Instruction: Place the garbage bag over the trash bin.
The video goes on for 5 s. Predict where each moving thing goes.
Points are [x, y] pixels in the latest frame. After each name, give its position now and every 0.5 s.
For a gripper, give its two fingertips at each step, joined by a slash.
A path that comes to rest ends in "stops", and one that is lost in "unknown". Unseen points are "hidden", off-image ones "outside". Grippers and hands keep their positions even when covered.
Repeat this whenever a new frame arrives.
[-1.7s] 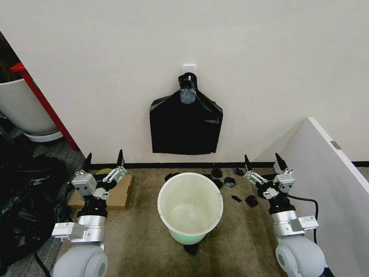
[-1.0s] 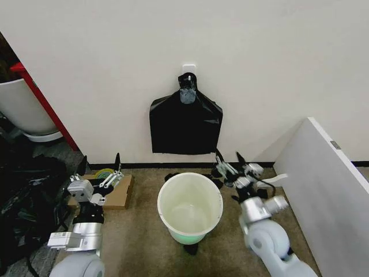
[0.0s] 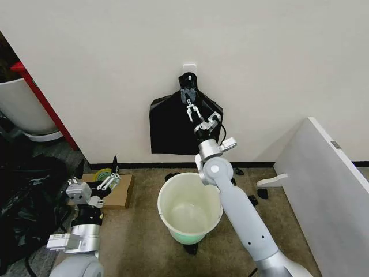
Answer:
black garbage bag: [186, 121] [186, 121] [185, 120] [185, 121] [184, 130] [182, 138] [181, 136] [181, 132] [185, 134] [192, 134] [198, 133]
robot's right gripper: [194, 105]/[188, 96] [188, 97]/[186, 94] [188, 103]/[188, 103] [186, 148]/[186, 148] [181, 183]/[181, 183] [182, 202]/[182, 202] [192, 193]/[191, 196] [212, 167]/[200, 179] [200, 150]/[178, 166] [214, 145]/[195, 157] [219, 142]/[208, 149]

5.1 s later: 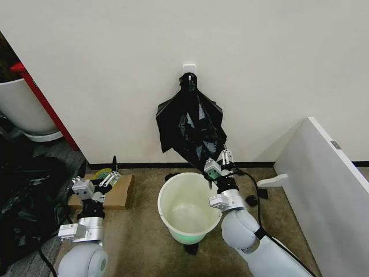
black garbage bag: [199, 133] [190, 132] [181, 132] [178, 132] [179, 129] [181, 127] [181, 126] [180, 132] [180, 136] [184, 138] [187, 145]
robot's left gripper: [86, 162]/[113, 158] [86, 161]/[114, 158] [127, 139]/[148, 156] [149, 133]/[159, 155] [164, 135]/[172, 157] [160, 135]/[166, 147] [154, 136]/[155, 136] [140, 132]/[140, 132] [135, 139]/[135, 139] [137, 143]/[137, 143] [137, 151]/[138, 151]
robot's right gripper: [219, 141]/[209, 147] [215, 140]/[215, 140] [191, 139]/[191, 139] [186, 138]/[186, 138] [185, 138]/[185, 138] [187, 139]/[187, 139] [191, 139]/[191, 139] [198, 155]/[198, 155] [207, 154]/[207, 154] [222, 158]/[222, 158] [222, 162]/[222, 162]

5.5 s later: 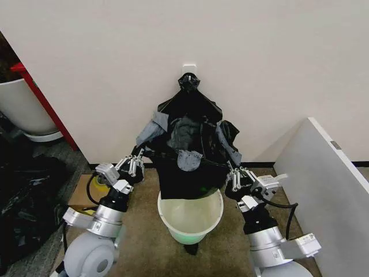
black garbage bag: [189, 154] [191, 170] [192, 186] [191, 200] [187, 207] [184, 211] [184, 214] stops
robot's left gripper: [142, 140]/[142, 140] [147, 150]/[147, 150] [156, 163]/[156, 163] [165, 194]/[165, 194] [157, 208]/[157, 208] [149, 211]/[149, 211] [143, 219]/[143, 219] [146, 220]/[146, 220] [138, 215]/[140, 215] [129, 212]/[147, 214] [131, 217]/[155, 224]
robot's right gripper: [228, 151]/[228, 151] [212, 173]/[212, 173] [223, 178]/[223, 178] [217, 210]/[216, 210] [216, 226]/[216, 226] [217, 230]/[216, 230] [223, 236]/[223, 236] [222, 228]/[222, 228] [223, 229]/[217, 230] [239, 229]/[219, 235] [241, 226]/[216, 234]

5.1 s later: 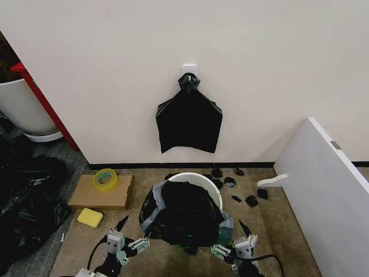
black garbage bag: [184, 215] [184, 215] [184, 215] [184, 213] [184, 215] [184, 216] [184, 216] [184, 216] [185, 216] [182, 212] [178, 206]
robot's left gripper: [129, 218]/[152, 224] [138, 213]/[157, 223] [139, 213]/[158, 224] [141, 215]/[160, 226] [140, 220]/[154, 240] [137, 215]/[149, 238] [112, 194]/[121, 218] [93, 169]/[112, 180] [97, 158]/[117, 160] stops
robot's right gripper: [237, 222]/[212, 230] [198, 206]/[177, 228] [171, 208]/[153, 222] [159, 207]/[153, 212] [154, 212]/[152, 214] [177, 205]/[166, 225] [217, 156]/[198, 162] [206, 165]/[193, 177] [210, 179]/[203, 185] [211, 189]/[211, 189] [225, 205]/[225, 205]

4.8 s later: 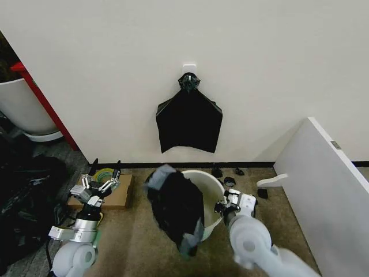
black garbage bag: [176, 207] [180, 205] [184, 204] [187, 204] stops
pale green trash bin: [193, 206] [197, 207] [202, 209] stops
robot's left gripper: [96, 160]/[116, 162] [97, 161]/[118, 163] [98, 163]/[119, 165] [98, 164]/[120, 165] [98, 166]/[119, 168] [110, 165]/[131, 167] [146, 183]/[165, 184] [163, 195]/[182, 194] [167, 187]/[188, 189] [168, 196]/[189, 199] [174, 200]/[185, 202]
robot's right gripper: [219, 200]/[219, 199] [231, 215]/[231, 215] [240, 216]/[232, 208] [222, 189]/[200, 186] [209, 193]/[193, 194] [205, 191]/[202, 191] [216, 192]/[216, 192] [205, 200]/[205, 200] [205, 197]/[205, 197] stops

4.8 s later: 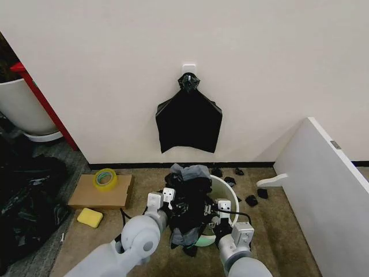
black garbage bag: [190, 203] [189, 205] [185, 201] [185, 189] [188, 184] [184, 178] [184, 180] [184, 182] stops
pale green trash bin: [205, 209] [204, 210] [194, 211] [187, 202] [187, 191] [184, 181] [184, 182] [184, 184] [184, 184] [184, 184] [185, 181]
robot's left gripper: [171, 199]/[188, 202] [176, 203]/[181, 204] [169, 204]/[170, 204] [157, 190]/[157, 190] [159, 171]/[159, 171] [158, 167]/[158, 167] [155, 172]/[155, 172] stops
robot's right gripper: [205, 196]/[205, 196] [204, 196]/[204, 196] [207, 193]/[207, 193] [226, 170]/[226, 170] [225, 189]/[225, 189] [209, 206]/[208, 206] [233, 199]/[219, 198] [223, 191]/[198, 193] [206, 202]/[190, 208] [200, 203]/[197, 204] [179, 230]/[178, 230]

